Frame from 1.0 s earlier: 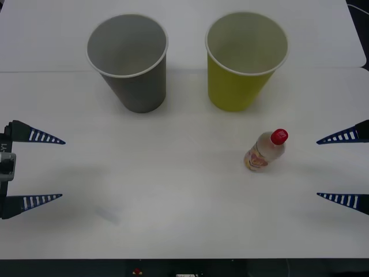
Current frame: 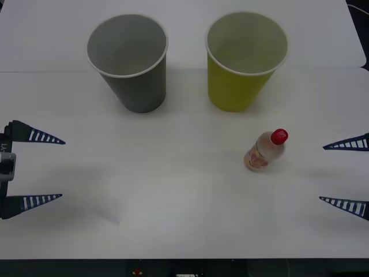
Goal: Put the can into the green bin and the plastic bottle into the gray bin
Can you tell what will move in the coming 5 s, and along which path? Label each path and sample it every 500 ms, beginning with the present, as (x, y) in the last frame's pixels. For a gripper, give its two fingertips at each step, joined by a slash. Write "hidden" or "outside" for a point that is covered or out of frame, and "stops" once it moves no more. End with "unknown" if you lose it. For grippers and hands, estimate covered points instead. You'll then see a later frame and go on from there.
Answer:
plastic bottle with red cap: (265, 151) (265, 151) (265, 151) (265, 151) (265, 151) (265, 151) (264, 150) (269, 150) (276, 150) (281, 148) (273, 129)
robot's right gripper: (324, 196)/(326, 150) (311, 189)/(320, 147) (297, 189)/(306, 150) (284, 186)/(292, 150) (265, 177)/(274, 143) (248, 168)/(258, 136) (249, 160)/(255, 143) (254, 156)/(256, 148) (263, 159)/(265, 150) (265, 158)/(268, 149) (256, 142)/(260, 134)

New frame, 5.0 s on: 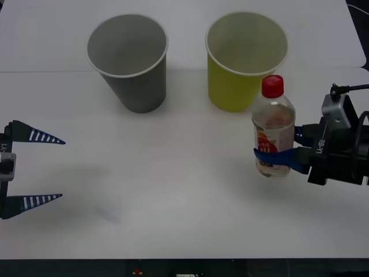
plastic bottle with red cap: (273, 129) (255, 99) (224, 65) (187, 30) (152, 7) (124, 7) (118, 24) (136, 62) (145, 77) (145, 76) (145, 74)
robot's right gripper: (256, 142)/(260, 134) (242, 116)/(247, 109) (211, 83)/(216, 76) (179, 48)/(185, 41) (149, 19)/(156, 14) (116, 16)/(124, 11) (106, 23)/(117, 15) (104, 24)/(133, 1) (151, 24)/outside (206, 67)/(219, 32) (262, 104)/(267, 61)

